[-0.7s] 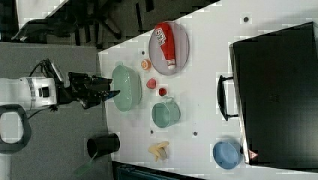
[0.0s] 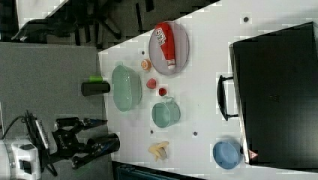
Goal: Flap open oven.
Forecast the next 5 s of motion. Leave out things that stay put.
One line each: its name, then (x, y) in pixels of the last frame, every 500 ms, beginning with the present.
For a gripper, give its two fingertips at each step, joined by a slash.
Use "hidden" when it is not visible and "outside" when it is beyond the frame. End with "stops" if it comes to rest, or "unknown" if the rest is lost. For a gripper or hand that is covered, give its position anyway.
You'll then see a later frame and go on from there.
oven door with black handle: (233, 97) (233, 97) (233, 97) (233, 97) (233, 97) (233, 97) (232, 97) (230, 97) (228, 96) (227, 96) (225, 95)
black robot gripper: (107, 122)/(117, 141) (130, 117)/(138, 130) (152, 112)/(159, 120) (176, 107)/(182, 110) (216, 108)/(220, 108) (231, 107)/(235, 105) (231, 104)/(235, 103) (227, 101)/(230, 101) (223, 101)/(225, 100) (218, 101)/(220, 101) (212, 100)/(214, 100)

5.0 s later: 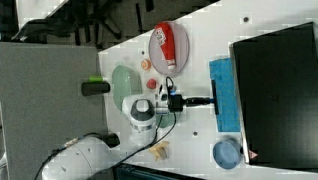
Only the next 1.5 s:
black robot gripper: (213, 101)/(216, 101) (193, 92)/(195, 94) (171, 89)/(174, 92) (147, 102)/(149, 106)

